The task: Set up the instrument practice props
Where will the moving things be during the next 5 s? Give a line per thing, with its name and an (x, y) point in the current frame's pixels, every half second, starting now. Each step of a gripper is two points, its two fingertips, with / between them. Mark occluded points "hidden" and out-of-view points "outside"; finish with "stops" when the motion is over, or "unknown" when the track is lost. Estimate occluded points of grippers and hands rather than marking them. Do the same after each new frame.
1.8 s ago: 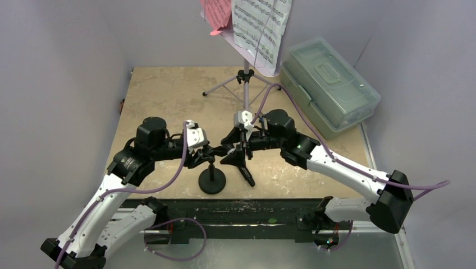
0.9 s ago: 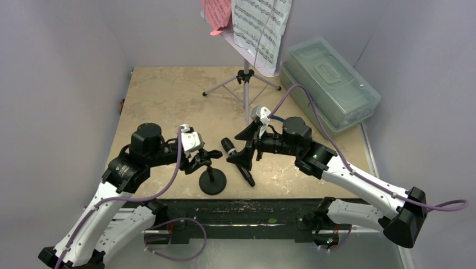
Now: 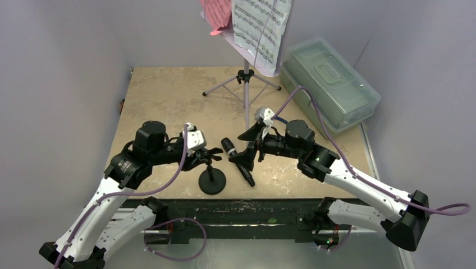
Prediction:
black handheld microphone: (238, 161) (238, 161) (238, 161) (237, 159) (233, 152) (227, 151) (221, 150) (214, 149) (208, 147) (217, 143) (221, 129)
black round-base microphone stand: (212, 172) (213, 169) (213, 169) (213, 169) (213, 169) (213, 169) (213, 168) (212, 168) (211, 171) (205, 174) (206, 162)
robot's left gripper: (204, 149)/(208, 159) (203, 151)/(206, 158) (202, 151)/(205, 160) (202, 151)/(206, 159) (203, 150)/(206, 159) (203, 150)/(207, 159) (205, 149)/(208, 158) (206, 150)/(209, 158) (205, 153)/(210, 160) (204, 149)/(209, 155) (199, 128)/(204, 134)
robot's right gripper: (229, 157)/(238, 137) (233, 145)/(247, 139) (222, 152)/(235, 146) (232, 141)/(235, 139) (232, 142)/(236, 135) (222, 154)/(222, 143) (215, 149)/(217, 139) (208, 150)/(210, 141) (202, 147)/(203, 138) (205, 140)/(207, 131) (213, 120)/(215, 114)

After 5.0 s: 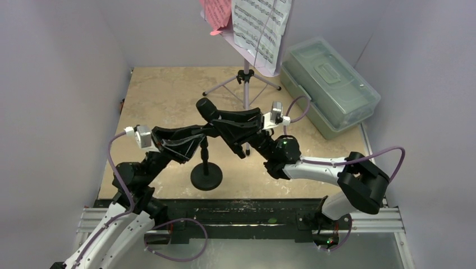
black handheld microphone: (221, 128) (217, 115) (216, 110) (221, 125) (229, 123) (231, 126) (229, 135) (226, 137) (222, 139) (218, 137) (206, 116)
black round-base microphone stand: (206, 161) (214, 151) (218, 147) (212, 159) (208, 155) (213, 155) (212, 162) (211, 166) (213, 170) (214, 167) (202, 146)
robot's left gripper: (199, 126)/(204, 132) (200, 114)/(203, 119) (199, 111)/(202, 117) (201, 121)/(204, 128) (210, 119)/(215, 124) (214, 122)/(219, 128) (213, 132)/(218, 138) (209, 135)/(214, 140) (204, 132)/(215, 143) (180, 115)/(197, 123) (158, 111)/(180, 115)
robot's right gripper: (213, 119)/(215, 112) (211, 102)/(213, 96) (208, 101)/(211, 93) (232, 119)/(242, 100) (234, 145)/(248, 127) (231, 138)/(243, 124) (222, 133)/(230, 117) (217, 133)/(223, 118) (213, 131)/(216, 121) (209, 129)/(212, 120) (193, 99)/(200, 91)

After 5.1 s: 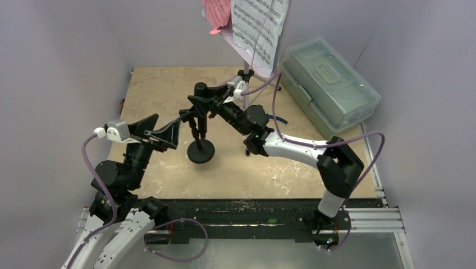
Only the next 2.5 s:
black round-base microphone stand: (198, 139) (199, 123) (201, 131) stops
robot's left gripper: (157, 113)/(179, 117) (147, 115)/(170, 119) (147, 116)/(171, 120) (150, 113)/(173, 117) (136, 98)/(163, 102) (125, 82)/(156, 85)
robot's right gripper: (189, 95)/(198, 88) (189, 89)/(199, 82) (191, 100)/(212, 87) (220, 127)/(240, 114) (274, 121)/(298, 113) (331, 99)/(356, 100)

